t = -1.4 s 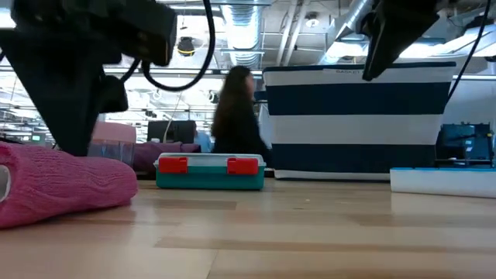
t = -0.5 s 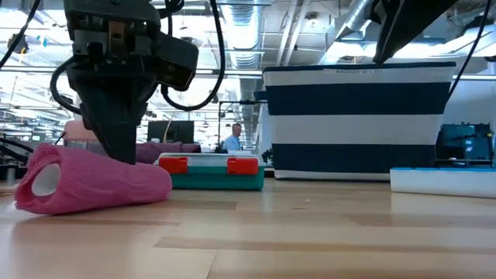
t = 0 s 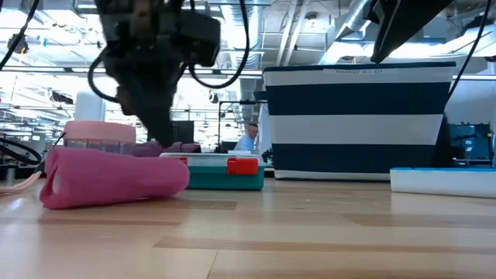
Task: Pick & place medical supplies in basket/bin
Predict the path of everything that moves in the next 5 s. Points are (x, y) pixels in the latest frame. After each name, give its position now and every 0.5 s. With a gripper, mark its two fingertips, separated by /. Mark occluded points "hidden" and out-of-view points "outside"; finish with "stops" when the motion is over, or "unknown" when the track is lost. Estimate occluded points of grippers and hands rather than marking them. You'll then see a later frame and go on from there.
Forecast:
pink bandage roll: (114, 178) (110, 179) (105, 179) (101, 180) (74, 178) (74, 179) (74, 179) (117, 164) (195, 151) (226, 169) (238, 177)
robot's left gripper: (169, 142)/(169, 142) (153, 140)/(153, 139) (160, 180)/(163, 174) (120, 170)/(121, 167) (101, 181)/(101, 182) (93, 190)/(91, 192) (95, 186)/(89, 186) (105, 185)/(104, 185) (232, 40)/(232, 40) (215, 63)/(215, 62) (225, 133)/(223, 132)
robot's right gripper: (385, 53)/(376, 59) (385, 53)/(377, 59) (385, 53)/(376, 59) (385, 53)/(376, 59) (383, 51)/(374, 57) (383, 48)/(374, 55) (381, 46)/(372, 53) (381, 46)/(371, 53) (399, 35)/(386, 44) outside outside

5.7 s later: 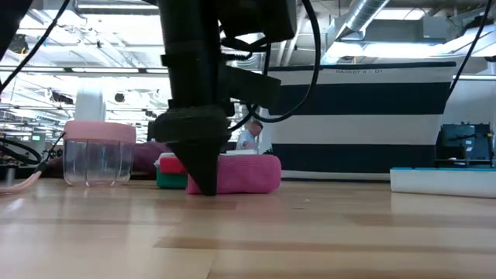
pink bandage roll: (234, 174) (264, 130) (294, 85) (318, 50) hidden hidden hidden hidden hidden hidden hidden
robot's left gripper: (210, 191)/(208, 206) (240, 145)/(241, 145) (316, 9)/(319, 6) (320, 73)/(324, 69) (315, 87)/(322, 85) (306, 80)/(315, 80) (291, 10)/(299, 4) outside outside outside outside
robot's right gripper: outside outside outside outside outside outside outside outside outside outside (418, 41)/(402, 44)

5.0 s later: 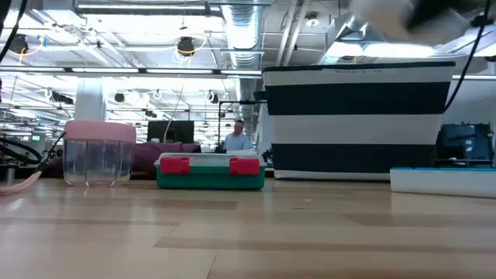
robot's left gripper: outside outside outside outside (210, 4)/(217, 4) (203, 5)/(209, 2) outside (103, 27)/(112, 22) (22, 135)/(39, 145) (22, 144)/(43, 149) (27, 161)/(50, 163)
robot's right gripper: (406, 30)/(391, 33) (351, 16)/(351, 15) (344, 73)/(346, 72) (332, 130)/(335, 129) (323, 102)/(329, 101) (328, 47)/(335, 48) (332, 39)/(337, 41) (328, 31)/(332, 33) (326, 25)/(328, 28) (322, 22)/(325, 26) (322, 22)/(325, 26)

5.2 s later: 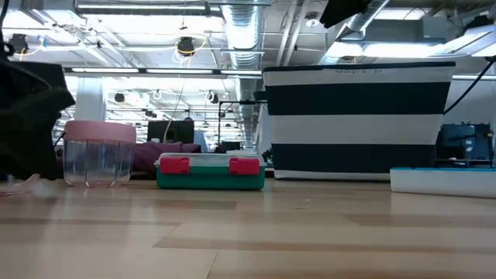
clear jar with pink lid: (99, 153) (99, 153) (97, 153) (160, 74) (224, 31) (289, 44) hidden hidden hidden hidden hidden
navy and white striped basket: (357, 122) (357, 122) (357, 122) (357, 122) (357, 122) (357, 122) (357, 122) (357, 122) (352, 121) (341, 119) (329, 117)
robot's left gripper: (31, 177)/(54, 176) (44, 182)/(58, 181) (70, 178)/(71, 178) (150, 68)/(151, 66) outside (303, 8)/(304, 8) (324, 82)/(325, 81) (318, 85)/(324, 83) (300, 108)/(307, 108) (292, 107)/(298, 111) (288, 73)/(293, 79)
robot's right gripper: (322, 22)/(325, 26) (322, 22)/(325, 26) (322, 22)/(325, 26) (322, 22)/(325, 26) (333, 30)/(336, 33) (367, 26)/(367, 30) (406, 14)/(410, 17) (416, 6)/(420, 11) (409, 9)/(413, 14) (400, 16)/(404, 20) (399, 19)/(401, 22)

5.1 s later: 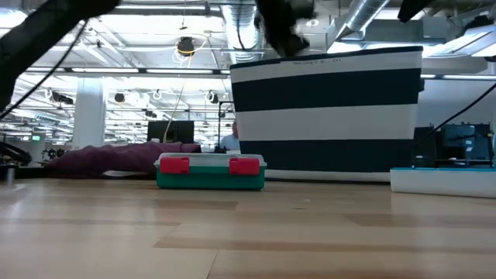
green box with red latches: (210, 171) (210, 171) (210, 171) (210, 171) (210, 171) (210, 171) (204, 170) (199, 170) (198, 170) (195, 170) (188, 170)
robot's left gripper: (284, 55)/(289, 61) outside outside (190, 61)/(182, 57) (215, 115)/(210, 114) (220, 158)/(217, 159) (218, 160)/(216, 163) (213, 159)/(212, 162) (208, 154)/(208, 158) (200, 158)/(201, 162) (175, 160)/(174, 165)
robot's right gripper: (400, 19)/(402, 22) (405, 28)/(406, 32) (379, 20)/(375, 29) (375, 31)/(368, 40) (378, 39)/(370, 48) (382, 35)/(373, 44) stops

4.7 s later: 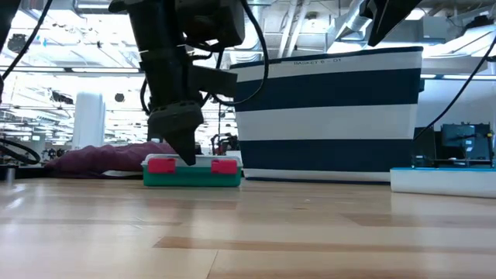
green box with red latches: (192, 170) (184, 170) (184, 170) (184, 170) (185, 170) (186, 170) (187, 170) (187, 170) (186, 170) (198, 161) (214, 147)
robot's left gripper: (189, 160)/(189, 164) (173, 162)/(170, 167) (180, 152)/(177, 156) (181, 152)/(178, 155) (192, 161)/(190, 165) (191, 160)/(190, 165) (193, 158)/(192, 163) (192, 158)/(191, 163) (183, 168)/(182, 173) (185, 175)/(185, 176) (225, 98)/(225, 98)
robot's right gripper: (381, 35)/(372, 44) (381, 35)/(372, 44) (382, 35)/(372, 44) (382, 35)/(372, 44) (382, 35)/(372, 44) (382, 35)/(372, 44) (382, 35)/(372, 44) (382, 35)/(372, 44) (382, 35)/(372, 44) (382, 35)/(372, 44) (392, 35)/(382, 44)

